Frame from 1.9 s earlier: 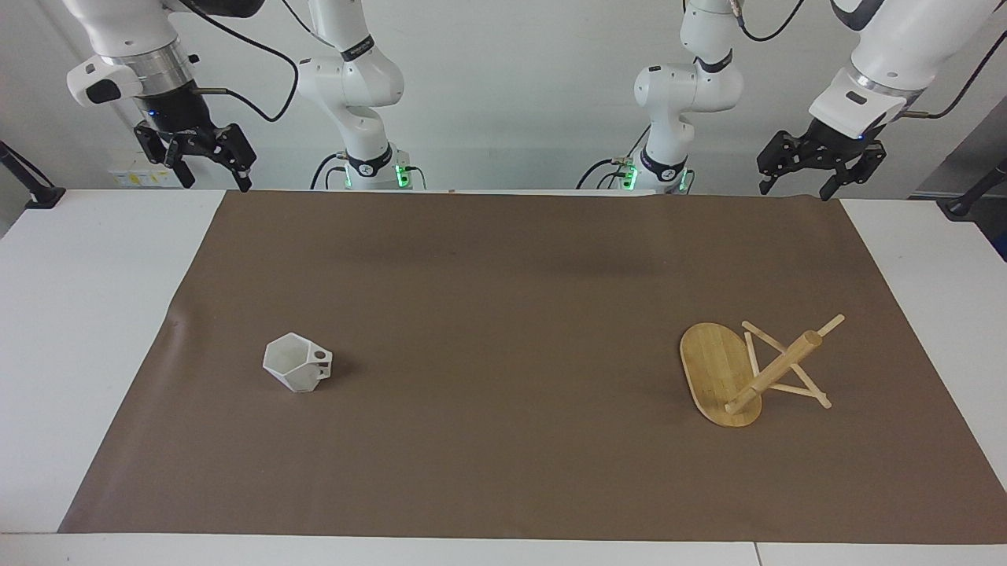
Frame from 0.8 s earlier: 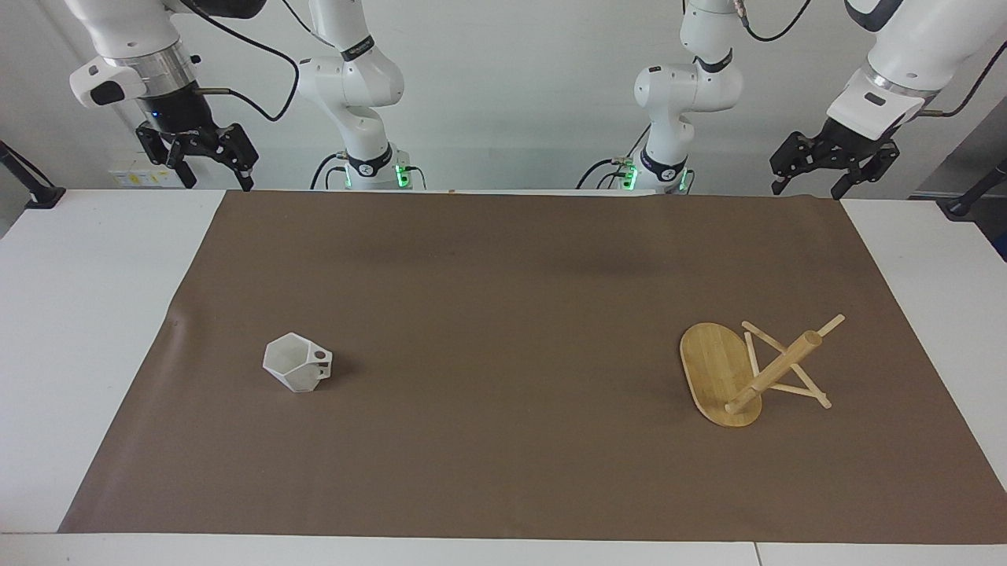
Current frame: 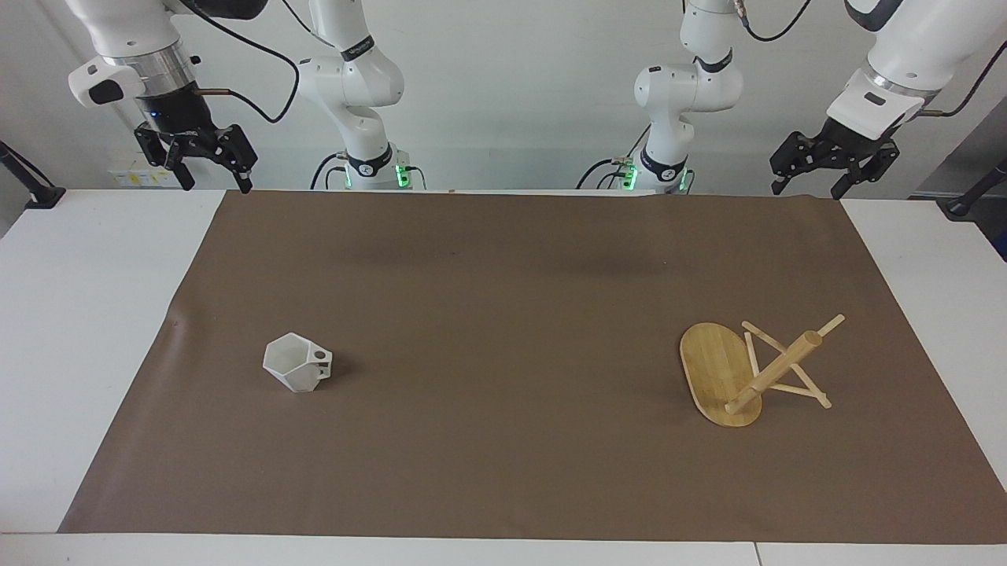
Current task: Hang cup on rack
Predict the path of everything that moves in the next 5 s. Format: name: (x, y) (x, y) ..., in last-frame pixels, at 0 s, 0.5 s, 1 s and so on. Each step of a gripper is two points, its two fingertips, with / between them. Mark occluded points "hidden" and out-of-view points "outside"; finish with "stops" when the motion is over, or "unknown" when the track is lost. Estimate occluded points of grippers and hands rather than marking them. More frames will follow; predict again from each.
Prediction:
robot's right gripper: (192, 187)/(246, 189) (197, 192)/(252, 194) (189, 195)/(246, 195) (178, 214)/(239, 210) (191, 276)/(248, 274) (210, 328)/(262, 328) (229, 356)/(278, 358) (240, 360)/(287, 362) (244, 361)/(288, 362) (262, 365)/(276, 365) (272, 365)/(274, 365)

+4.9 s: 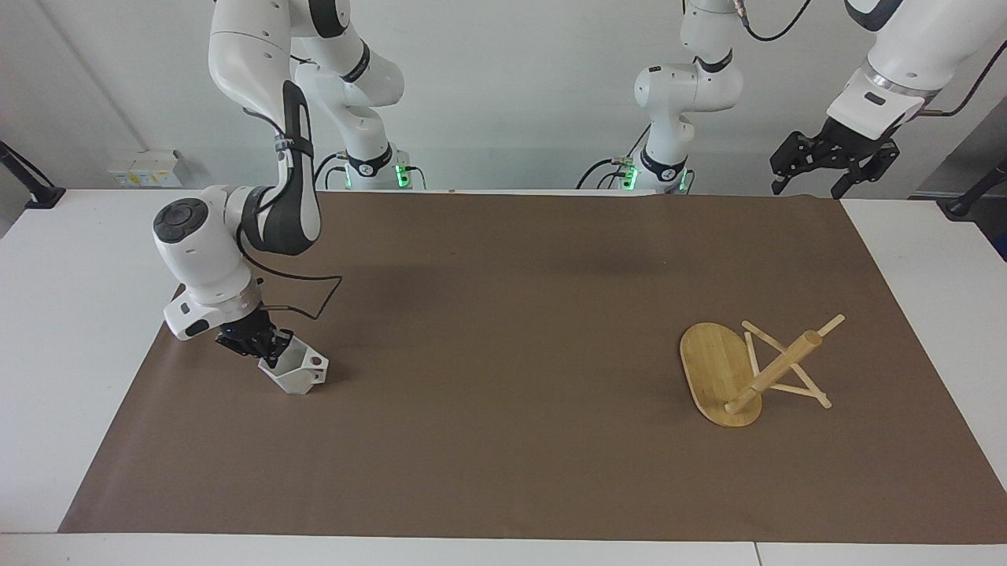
white hexagonal cup: (293, 365) (307, 351) (332, 335) (411, 303) (478, 276) (536, 251) (590, 217) (634, 189) (649, 181) (654, 177) (656, 174)
robot's left gripper: (779, 190)/(835, 194) (779, 190)/(835, 194) (779, 190)/(835, 194) (777, 189)/(833, 193) (771, 185)/(825, 188) (736, 190)/(774, 183) (717, 212)/(723, 189) (714, 219)/(696, 183) (705, 217)/(684, 178) (687, 215)/(666, 174) (679, 218)/(659, 178)
robot's right gripper: (270, 365)/(272, 365) (277, 366)/(279, 366) (303, 335)/(305, 335) (386, 306)/(388, 305) (448, 283)/(450, 283) (510, 262)/(512, 261) (563, 233)/(565, 231) (613, 205)/(614, 203) (623, 199)/(625, 197) (629, 192)/(631, 191) (629, 192)/(631, 191)

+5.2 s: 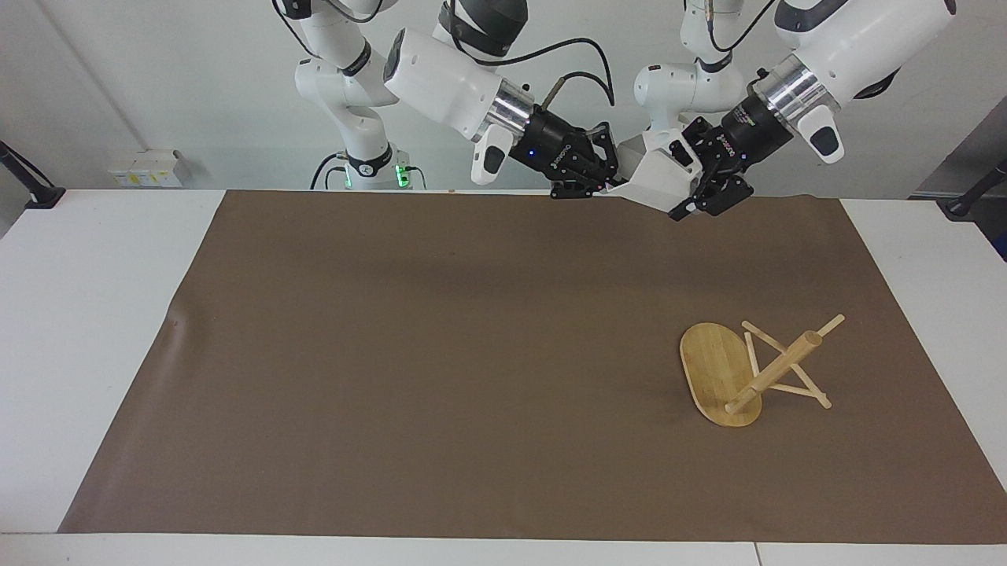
white hexagonal cup: (656, 174) (658, 175) (659, 177) (666, 204) (692, 256) (697, 296) (702, 316) (706, 333) (715, 343) (734, 349) (742, 353)
robot's left gripper: (673, 215)/(658, 185) (676, 216)/(659, 185) (683, 218)/(663, 187) (696, 239)/(668, 209) (722, 275)/(687, 250) (722, 305)/(686, 282) (722, 325)/(687, 305) (729, 334)/(693, 315) (731, 344)/(696, 327) (751, 347)/(715, 331) (758, 352)/(721, 338)
robot's right gripper: (629, 193)/(630, 191) (627, 195)/(633, 190) (606, 209)/(642, 171) (586, 230)/(628, 189) (517, 275)/(565, 238) (393, 307)/(445, 282) (275, 309)/(332, 297) (218, 299)/(274, 296) (217, 278)/(267, 284) (201, 262)/(252, 268) (187, 235)/(240, 242)

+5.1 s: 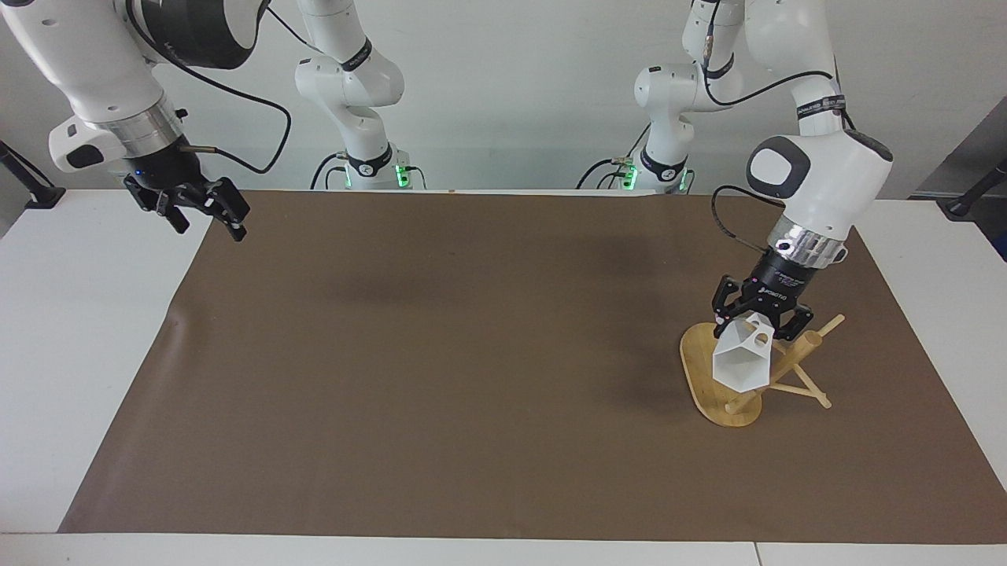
robot's left gripper: (757, 352)/(721, 338) (764, 354)/(727, 341) (762, 354)/(726, 342) (770, 353)/(722, 336) (765, 347)/(716, 326) (773, 313)/(727, 283) (757, 287)/(728, 249) (753, 256)/(752, 224) (751, 236)/(780, 220) (760, 225)/(811, 223) (768, 203)/(826, 208)
robot's right gripper: (186, 230)/(239, 237) (191, 214)/(245, 220) (206, 217)/(263, 219) stops

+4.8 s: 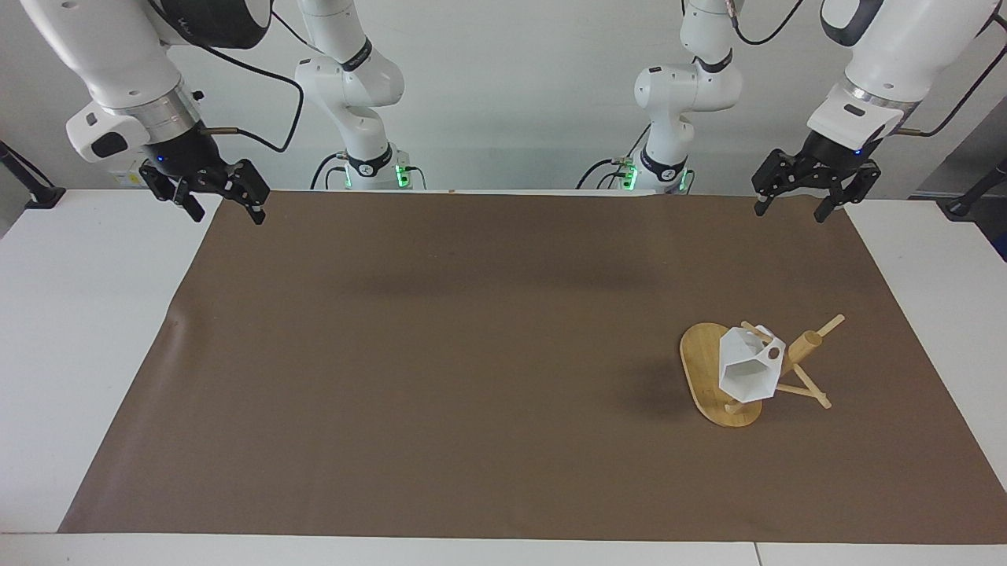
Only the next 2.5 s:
robot's left gripper: (763, 211)/(819, 217) (769, 194)/(829, 200) (783, 185)/(843, 189) stops

